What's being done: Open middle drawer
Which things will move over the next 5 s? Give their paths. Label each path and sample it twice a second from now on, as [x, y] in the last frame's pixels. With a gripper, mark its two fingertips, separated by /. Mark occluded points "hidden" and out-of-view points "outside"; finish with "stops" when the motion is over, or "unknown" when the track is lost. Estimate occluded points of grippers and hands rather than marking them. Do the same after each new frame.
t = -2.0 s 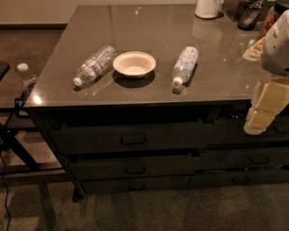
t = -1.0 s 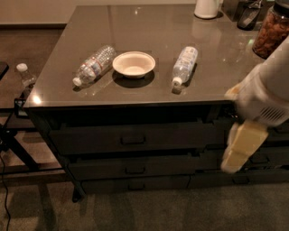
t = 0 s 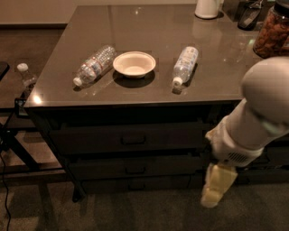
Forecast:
robot gripper: [207, 136]/[208, 205] [191, 151]/[188, 214] [184, 156]/[178, 215] [180, 157]/[173, 212] [176, 157]/[168, 207] [173, 158]/[165, 207] [165, 164]/[155, 208] [163, 164]/[151, 207] [160, 163]/[147, 203] [157, 162]/[143, 199] [156, 160]/[141, 196]

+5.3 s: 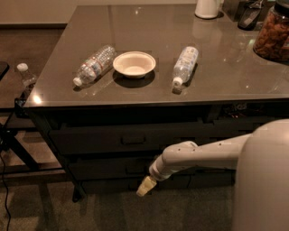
dark drawer with metal handle: [135, 166] [135, 166] [135, 166] [135, 166] [135, 168] [135, 171] [135, 172] [135, 173] [135, 176] [135, 178] [135, 180]
robot gripper: [155, 160]/[140, 194] [154, 158]/[140, 191] [152, 157]/[139, 189] [149, 158]/[137, 191] [150, 160]/[137, 193] [152, 162]/[138, 195] [152, 163]/[139, 196] [155, 166]/[142, 201] [159, 170]/[147, 206] [161, 173]/[149, 210] [163, 177]/[150, 214]

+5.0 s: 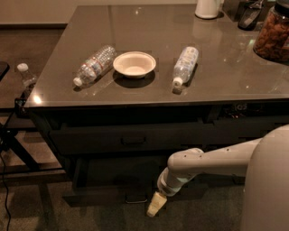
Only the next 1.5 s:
dark drawer with metal handle: [135, 180] [135, 184] [135, 188] [135, 190]
robot gripper: [163, 177]/[150, 214] [170, 184]/[157, 221] [176, 190]/[163, 227] [180, 195]/[168, 229]

